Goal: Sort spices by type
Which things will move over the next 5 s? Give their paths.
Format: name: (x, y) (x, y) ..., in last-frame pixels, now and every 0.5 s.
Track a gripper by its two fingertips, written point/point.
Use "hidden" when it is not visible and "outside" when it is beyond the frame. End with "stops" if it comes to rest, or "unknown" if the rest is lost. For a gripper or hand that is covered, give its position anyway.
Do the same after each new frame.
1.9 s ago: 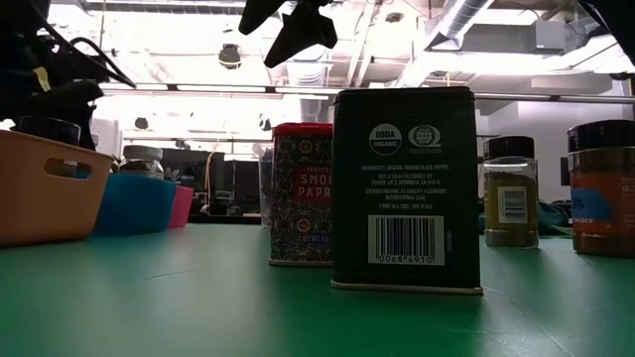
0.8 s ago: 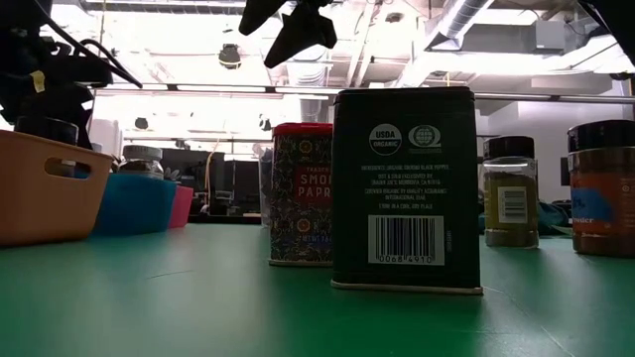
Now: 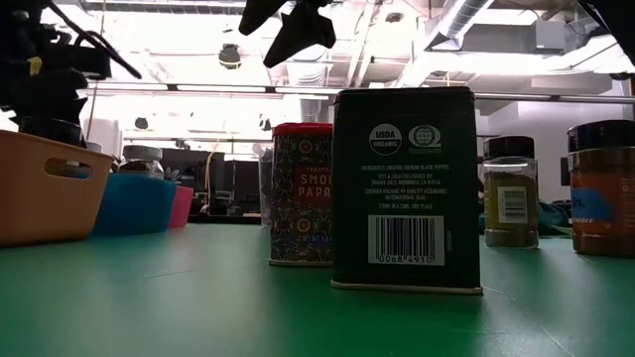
robot's left gripper: (74, 159)/(85, 162) (74, 137)/(86, 138) (86, 114)/(93, 112) (136, 82)/(138, 68) (141, 24)/outside (166, 27)/outside (175, 13)/outside (176, 18)/outside (179, 19)/outside (180, 19)/outside (176, 18)/outside
robot's right gripper: (242, 33)/(266, 66) (236, 29)/(261, 63) (229, 24)/(254, 59) (228, 23)/(253, 58) (274, 39)/(291, 71) outside/(292, 33) (395, 51)/(371, 91) (381, 100)/(364, 123) (356, 106)/(346, 129) (346, 136)/(339, 151) (333, 139)/(330, 151)

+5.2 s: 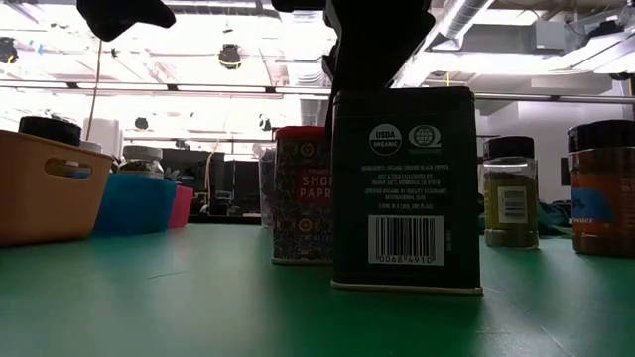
red smoked paprika tin: (320, 195) (316, 195) (315, 194) (312, 191) (259, 122) (216, 68) (201, 57) (192, 51) (184, 47) (82, 11) hidden
robot's left gripper: (171, 18)/outside (169, 24)/outside (167, 29)/outside (164, 22)/outside (172, 14)/outside (209, 23)/outside (213, 46)/outside (210, 41)/(197, 8) (202, 39)/(189, 3) (144, 20)/outside outside
robot's right gripper: (342, 146)/(337, 157) (330, 148)/(328, 164) (363, 160)/(351, 173) (359, 162)/(346, 171) (284, 91)/(291, 112) (252, 41)/(264, 70) (229, 23)/(246, 58) (223, 17)/(240, 53) (214, 8)/(237, 51) outside/(255, 22) outside/(263, 25)

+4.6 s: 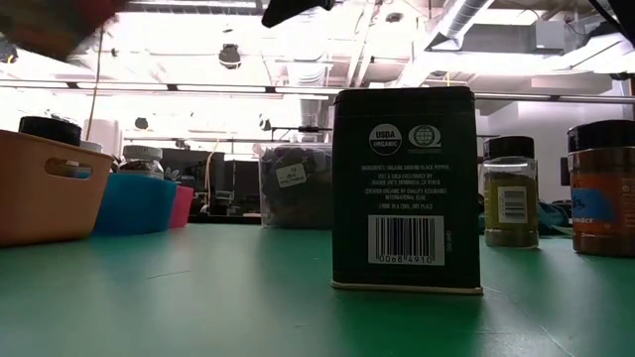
robot's left gripper: outside outside outside outside outside outside outside outside outside (70, 26)/outside (149, 45)/outside
robot's right gripper: outside/(264, 26) outside/(262, 23) outside/(261, 20) outside/(262, 19) outside/(261, 19) outside/(261, 19) outside/(258, 19) outside/(250, 20) outside/(249, 17) outside/(250, 40) (365, 57)/(358, 91)

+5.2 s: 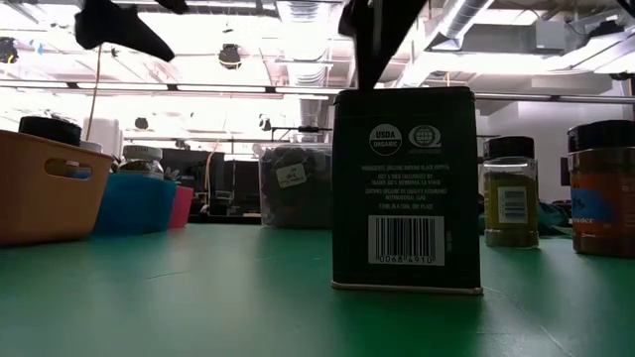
dark green black pepper tin: (406, 190) (406, 190) (406, 190) (406, 190) (406, 190) (406, 190) (405, 190) (403, 191) (375, 182) (320, 137) (271, 108)
robot's left gripper: (174, 55)/(186, 14) (238, 11)/outside (306, 28)/outside (380, 59)/outside (404, 127)/(425, 53) (381, 133)/(375, 100) (374, 135)/(368, 116) (374, 136)/(374, 120) (358, 135)/(361, 123) (299, 101)/(303, 94) (270, 81)/(274, 76)
robot's right gripper: (384, 59)/(364, 95) outside/(358, 29) (441, 65)/(432, 86) (444, 74)/(447, 88) (440, 47)/(446, 64) (450, 56)/(455, 72) (438, 49)/(446, 68) (437, 48)/(445, 67) (438, 49)/(444, 67) (426, 41)/(434, 62) (424, 44)/(432, 63)

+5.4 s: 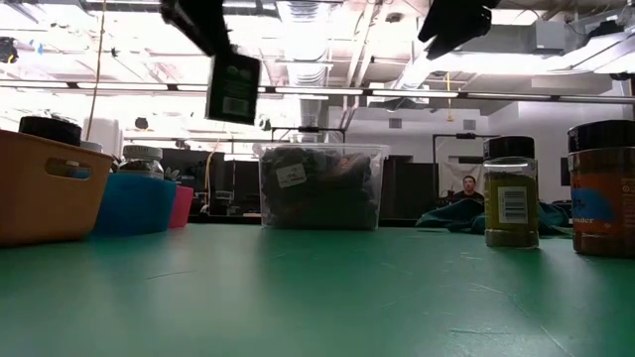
dark green black pepper tin: (233, 88) (177, 109) (149, 126) (145, 125) (151, 134) (155, 141) (162, 151) (163, 163) (164, 166) (158, 169) (158, 173)
robot's left gripper: (225, 65)/(230, 62) (165, 89)/(177, 86) (139, 106)/(153, 106) (134, 105)/(150, 105) (141, 115)/(157, 117) (147, 122)/(164, 125) (158, 132)/(173, 135) (152, 146)/(167, 150) (150, 148)/(164, 153) (145, 150)/(155, 157) (143, 154)/(151, 161)

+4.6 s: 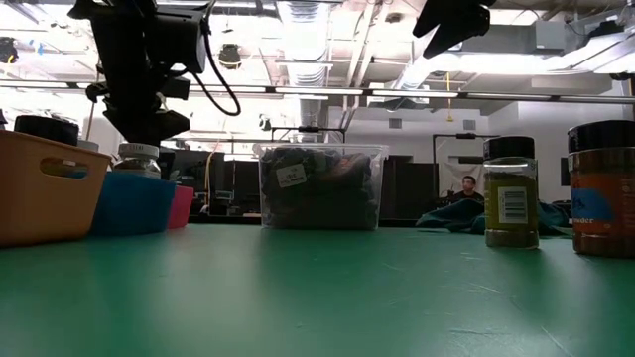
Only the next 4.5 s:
dark green black pepper tin: (157, 170) (158, 173) (160, 178) (159, 184) hidden hidden hidden hidden hidden hidden
pink plastic bin: (159, 206) (165, 206) (170, 206) (174, 206) (178, 206) (182, 206) stops
robot's left gripper: (142, 151)/(152, 158) (143, 155)/(151, 163) (149, 159)/(157, 165) (137, 167)/(151, 171) (139, 169)/(159, 174) (174, 133)/(194, 137) (262, 88)/(273, 76) (274, 74)/(287, 52) (267, 57)/(280, 34) (273, 47)/(284, 23)
robot's right gripper: (412, 37)/(422, 59) (412, 37)/(422, 59) (413, 33)/(424, 57) (414, 31)/(424, 56) (414, 31)/(424, 56) (414, 31)/(424, 56) (443, 37)/(445, 66) (505, 105)/(499, 127) (515, 140)/(511, 153) (520, 162)/(511, 173)

